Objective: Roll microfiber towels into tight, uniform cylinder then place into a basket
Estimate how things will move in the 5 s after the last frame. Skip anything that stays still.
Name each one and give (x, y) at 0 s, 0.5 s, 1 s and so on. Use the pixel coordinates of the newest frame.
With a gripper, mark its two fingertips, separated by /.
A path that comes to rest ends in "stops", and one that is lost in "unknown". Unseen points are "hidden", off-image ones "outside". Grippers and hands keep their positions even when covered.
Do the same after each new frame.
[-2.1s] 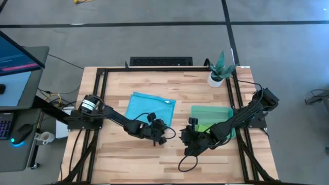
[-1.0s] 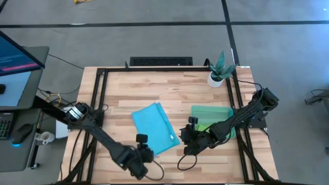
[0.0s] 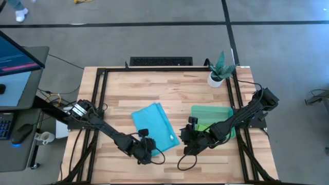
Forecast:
blue microfiber towel: (155, 129) (153, 123) stops
robot's left gripper: (154, 144)/(154, 147) (148, 133)/(148, 136) (149, 143)/(149, 146) (144, 152)/(145, 155) (146, 147)/(147, 150) (146, 144)/(147, 150) (145, 147)/(145, 153) (144, 143)/(145, 148) (145, 141)/(145, 146) (144, 139)/(144, 144) (144, 141)/(145, 141)
robot's right gripper: (179, 136)/(180, 130) (179, 136)/(180, 130) (176, 140)/(176, 134) (170, 150)/(169, 144) (169, 150)/(169, 143) (167, 147)/(167, 141) (166, 150)/(164, 144) (167, 142)/(166, 134) (168, 141)/(168, 133) (169, 141)/(169, 134) (169, 140)/(169, 138)

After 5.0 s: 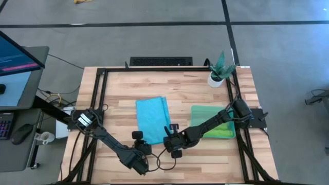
blue microfiber towel: (153, 121) (156, 129) (158, 136) (157, 140) stops
robot's left gripper: (144, 141)/(145, 141) (147, 146)/(147, 146) (147, 159)/(147, 159) (144, 153)/(144, 153) (144, 141)/(144, 141) (144, 136)/(144, 136) (143, 135)/(145, 139) (141, 139)/(142, 143) (139, 149)/(141, 154) (146, 148)/(149, 152) (147, 146)/(149, 150)
robot's right gripper: (169, 140)/(169, 138) (171, 145)/(171, 145) (174, 162)/(174, 161) (171, 151)/(171, 151) (171, 137)/(171, 137) (171, 135)/(171, 135) (171, 135)/(171, 135) (170, 137)/(171, 135) (179, 137)/(180, 132) (183, 158)/(183, 154) (171, 156)/(171, 152)

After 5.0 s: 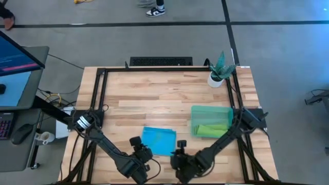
blue microfiber towel: (158, 141) (158, 142) (157, 142) (159, 144) (163, 146) stops
robot's left gripper: (147, 146)/(149, 150) (149, 142)/(150, 146) (144, 142)/(146, 146) (147, 148)/(148, 153) (151, 151)/(152, 156) (152, 165)/(153, 170) (155, 162)/(154, 167) (152, 157)/(152, 161) (149, 154)/(150, 158) (147, 151)/(148, 155) (148, 156)/(148, 156)
robot's right gripper: (171, 156)/(171, 152) (167, 152)/(167, 152) (170, 154)/(170, 154) (175, 154)/(175, 153) (181, 155)/(181, 154) (187, 164)/(186, 163) (183, 164)/(183, 161) (182, 165)/(181, 158) (178, 161)/(177, 154) stops

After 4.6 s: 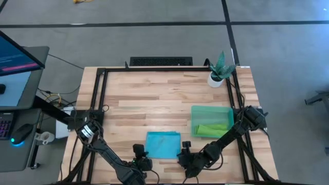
blue microfiber towel: (163, 145) (163, 145) (162, 145) (162, 146) (162, 152) (162, 157) (162, 155) (162, 155) (166, 159) stops
robot's left gripper: (147, 151)/(148, 155) (148, 156)/(148, 156) (148, 156)/(148, 156) (148, 156)/(148, 157) (147, 161)/(147, 162) (145, 171)/(145, 171) (145, 170)/(145, 171) (145, 170)/(145, 171) (141, 165)/(141, 166) (146, 172)/(146, 173) (160, 179)/(160, 180)
robot's right gripper: (178, 161)/(178, 155) (179, 163)/(178, 156) (177, 161)/(177, 155) (177, 157)/(177, 151) (178, 162)/(178, 161) (179, 173)/(179, 172) (179, 163)/(179, 162) (179, 160)/(179, 160) (187, 167)/(187, 167) (185, 164)/(185, 163) (182, 162)/(182, 162)

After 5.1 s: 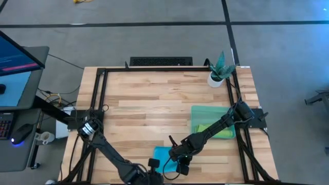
blue microfiber towel: (168, 159) (168, 159) (169, 159) (170, 158) (170, 157) (170, 157) (171, 154) stops
robot's left gripper: (161, 180)/(161, 180) (159, 178)/(158, 178) (159, 172)/(159, 172) (159, 163)/(159, 164) (158, 159)/(158, 160) stops
robot's right gripper: (182, 162)/(182, 162) (182, 162)/(182, 162) (182, 162)/(182, 162) (182, 163)/(182, 162) (183, 163)/(183, 162) (183, 165)/(183, 162) (188, 160)/(188, 157) (184, 164)/(185, 160) (176, 160)/(176, 157) (181, 159)/(181, 158) (183, 159)/(183, 159)

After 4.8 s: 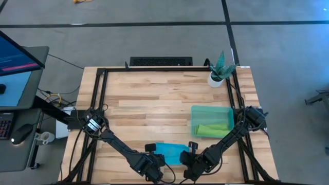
robot's left gripper: (158, 161)/(158, 161) (158, 160)/(158, 161) (158, 157)/(158, 157) (155, 160)/(155, 160) (162, 161)/(162, 162) (167, 157)/(167, 158) (163, 158)/(163, 159) (162, 160)/(162, 161) (163, 160)/(163, 161) stops
robot's right gripper: (183, 159)/(183, 159) (184, 158)/(184, 158) (185, 159)/(185, 159) (185, 160)/(185, 159) (184, 159)/(184, 159) (184, 159)/(184, 159) (184, 159)/(184, 158) (183, 162)/(184, 157) (192, 157)/(193, 153) (190, 170)/(190, 166) (186, 169)/(185, 162)

